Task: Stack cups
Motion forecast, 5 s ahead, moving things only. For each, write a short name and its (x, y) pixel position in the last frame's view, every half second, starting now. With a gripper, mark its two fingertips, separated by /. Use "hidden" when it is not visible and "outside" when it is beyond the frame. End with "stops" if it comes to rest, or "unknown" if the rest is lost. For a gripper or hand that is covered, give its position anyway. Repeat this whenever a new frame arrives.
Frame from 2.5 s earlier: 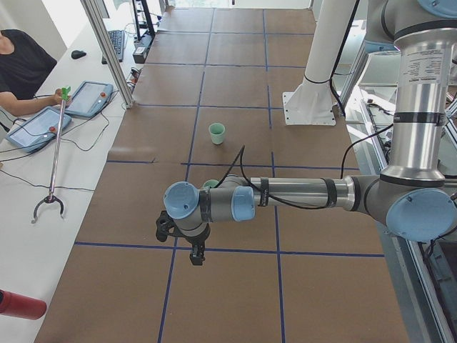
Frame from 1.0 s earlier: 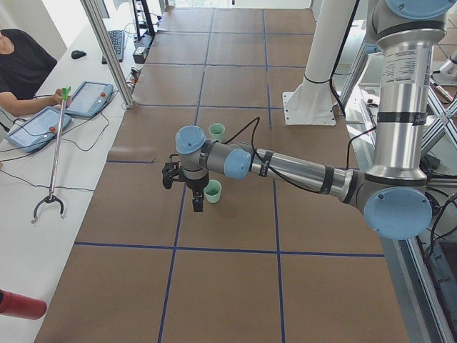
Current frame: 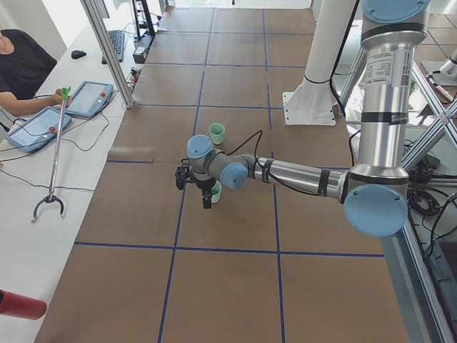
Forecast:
light green cup: (212, 191) (212, 191) (213, 187) (214, 183) (216, 178) (210, 153) (204, 125) (211, 119) (215, 116) (215, 119) (215, 122)
robot's left gripper: (209, 207)/(209, 189) (212, 209)/(213, 190) (214, 209)/(215, 191) (215, 203)/(215, 200) (216, 187)/(216, 186) (208, 163)/(208, 162) (208, 131)/(207, 130) (217, 121)/(217, 120) (219, 124)/(218, 124) stops

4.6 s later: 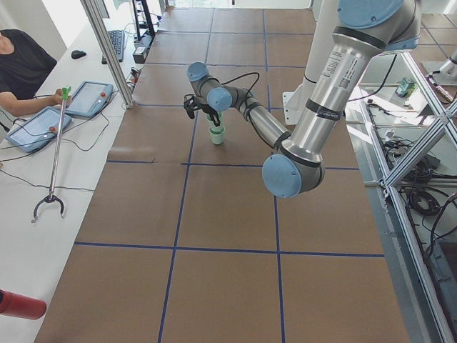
light green cup: (215, 120) (215, 123) (216, 127) stops
robot's left gripper: (218, 126)/(218, 126) (217, 128)/(217, 127) (217, 131)/(215, 124) (206, 127)/(202, 111) (184, 150)/(186, 132) (171, 214)/(178, 191) (179, 249)/(185, 224) (196, 265)/(201, 238) (198, 267)/(204, 240) (199, 267)/(205, 240) (200, 261)/(205, 234)

